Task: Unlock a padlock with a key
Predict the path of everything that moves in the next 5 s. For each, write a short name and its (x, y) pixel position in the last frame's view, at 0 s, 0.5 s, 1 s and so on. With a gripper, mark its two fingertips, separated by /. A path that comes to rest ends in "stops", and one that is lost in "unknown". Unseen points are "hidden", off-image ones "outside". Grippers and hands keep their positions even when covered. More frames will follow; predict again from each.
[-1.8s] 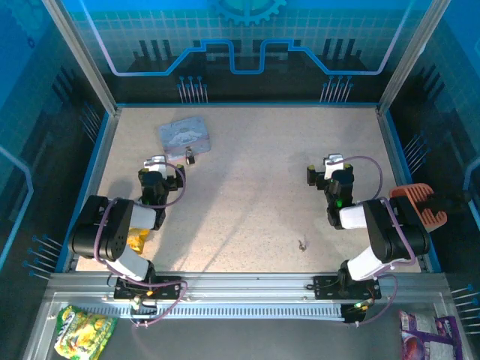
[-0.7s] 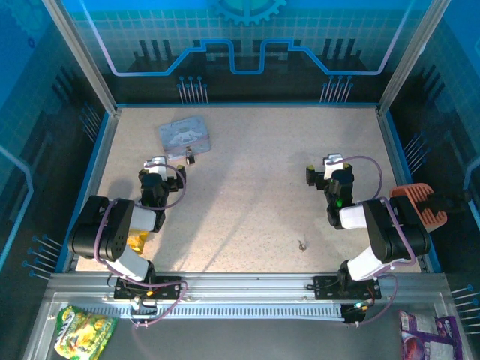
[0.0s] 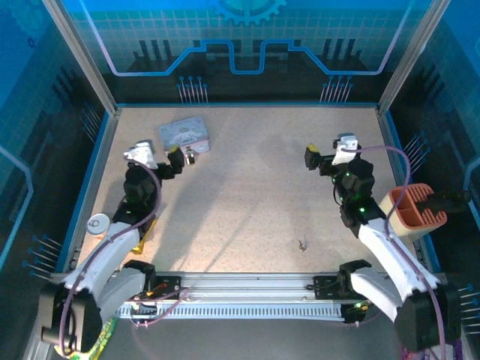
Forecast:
small silver key: (302, 245) (302, 245) (302, 245) hidden hidden hidden hidden hidden (293, 246) (287, 225) (285, 210)
robot's left gripper: (146, 151)/(174, 146) (163, 182)/(185, 174) (190, 198)/(211, 197) (188, 191)/(210, 192) (188, 192)/(210, 193) (188, 192)/(209, 194) (187, 193)/(209, 195) (187, 193)/(209, 195) (188, 194)/(210, 195) (224, 199)/(240, 208) (264, 197)/(276, 207)
robot's right gripper: (315, 143)/(345, 142) (299, 180)/(325, 182) (292, 223)/(310, 225) (302, 244)/(313, 247) (303, 251)/(313, 253) (298, 240)/(307, 243) (298, 237)/(305, 239) (300, 241)/(305, 242) (300, 239)/(300, 239) (293, 218)/(293, 218) (294, 197)/(294, 197)

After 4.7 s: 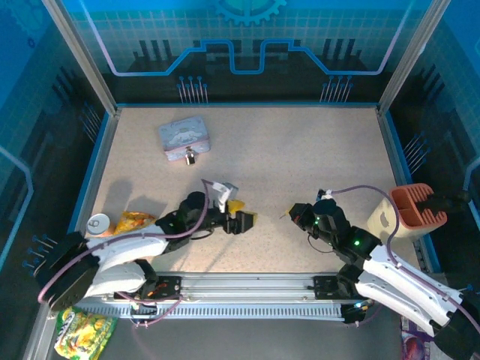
small silver key: (284, 214) (286, 207) (288, 199) (289, 192) (288, 192) (286, 192) (285, 192) (273, 187) (259, 193) (253, 206) (253, 216)
robot's left gripper: (246, 203)/(258, 214) (276, 192)/(287, 200) (286, 192)/(292, 198) (287, 195)/(290, 199) (285, 193)/(290, 199) (283, 193)/(287, 198) (284, 193)/(286, 197) (277, 192)/(277, 192) (257, 193)/(257, 193) (244, 212)/(245, 212) (249, 216)/(249, 217)
robot's right gripper: (293, 206)/(293, 207) (294, 196)/(294, 196) (297, 190)/(297, 190) (297, 186)/(297, 186) (295, 185)/(295, 185) (294, 185)/(294, 185) (292, 186)/(292, 186) (298, 174)/(301, 181) (284, 188)/(293, 182) (263, 211)/(267, 202) (258, 216)/(261, 208)

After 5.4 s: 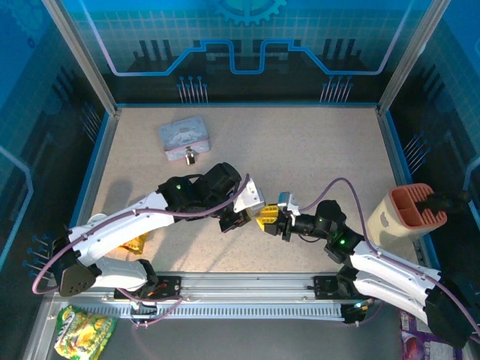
small silver key: (253, 217) (253, 217) (254, 207) (254, 199) (255, 199) (256, 200) (257, 200) (255, 204) (253, 210) stops
robot's left gripper: (249, 218)/(249, 218) (248, 220)/(248, 220) (236, 196)/(240, 206) (248, 192)/(252, 201) (254, 196)/(256, 199) (256, 196)/(257, 196) (256, 192)/(256, 192) (257, 202)/(257, 202) (255, 205)/(255, 205) stops
robot's right gripper: (258, 216)/(259, 211) (257, 216)/(257, 215) (262, 204)/(262, 204) (261, 197)/(261, 197) (260, 199)/(260, 199) (260, 199)/(260, 198) (260, 202)/(263, 197) (256, 206)/(257, 204) (256, 210)/(257, 208) stops

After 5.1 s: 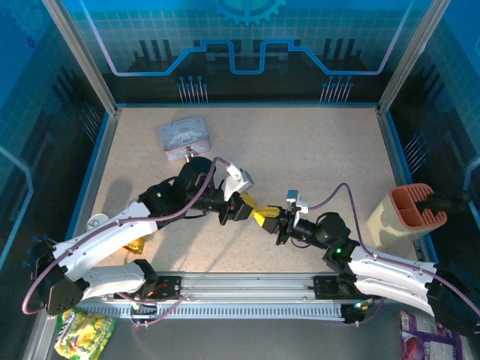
small silver key: (252, 211) (265, 201) (269, 202) (277, 205) (279, 207) stops
small metal padlock: (190, 156) hidden hidden hidden hidden hidden hidden hidden hidden hidden (238, 211)
light blue tin box: (185, 138) (185, 138) (185, 138) (185, 138) (185, 137) (187, 142) (189, 149) (200, 159) (215, 172) (230, 186) (233, 188)
robot's left gripper: (255, 204)/(256, 208) (209, 163)/(227, 174) (189, 166)/(208, 166) (184, 162)/(201, 159) (185, 152)/(199, 147) (186, 155)/(195, 152) (191, 159)/(198, 157) (206, 181)/(214, 180) (233, 204)/(241, 203) (235, 213)/(247, 213) (228, 213)/(242, 216)
robot's right gripper: (257, 210)/(257, 210) (271, 202)/(271, 202) (275, 203)/(275, 203) (282, 206)/(282, 206) (285, 209)/(285, 209) stops

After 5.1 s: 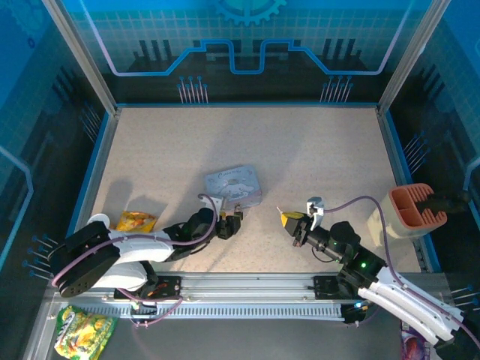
small silver key: (279, 210) (279, 211) (279, 211) (278, 213) (275, 216) (266, 219) (262, 217) (260, 216) (259, 213) stops
small metal padlock: (238, 211) (236, 210) (237, 208) (241, 207) (245, 205) (250, 205) (251, 205) stops
light blue tin box: (233, 188) (232, 187) (233, 185) (236, 185) (238, 183) (241, 182) (243, 181) stops
robot's left gripper: (226, 213)/(239, 216) (231, 212)/(243, 215) (237, 204)/(246, 205) (241, 203)/(244, 203) (247, 205)/(249, 205) (251, 204)/(252, 204) (253, 205)/(254, 204) (252, 202)/(253, 201) stops
robot's right gripper: (285, 213)/(285, 213) (284, 213)/(284, 213) (284, 213)/(284, 213) (283, 213)/(283, 213) (282, 217)/(282, 217) (269, 223)/(269, 223) (266, 216)/(266, 217) (264, 217)/(264, 217) (263, 215)/(263, 215) stops

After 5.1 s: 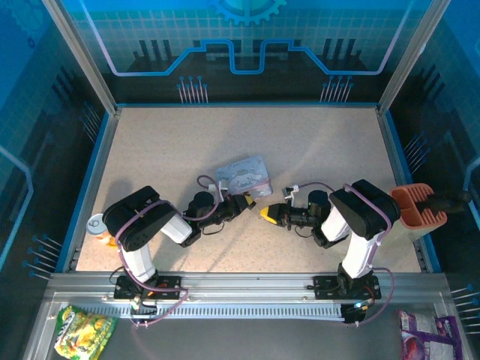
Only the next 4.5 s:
light blue tin box: (245, 179) (245, 178) (245, 178) (245, 179) (245, 179) (246, 179) (247, 180) (249, 183) (249, 187) (249, 190)
robot's right gripper: (262, 211)/(262, 211) (261, 211)/(261, 211) (261, 210)/(261, 210) (259, 207)/(259, 207) (264, 202)/(264, 202) (261, 202)/(261, 202) (261, 201)/(261, 201) (261, 202)/(261, 202) (264, 190)/(270, 192) (270, 211)/(280, 204)

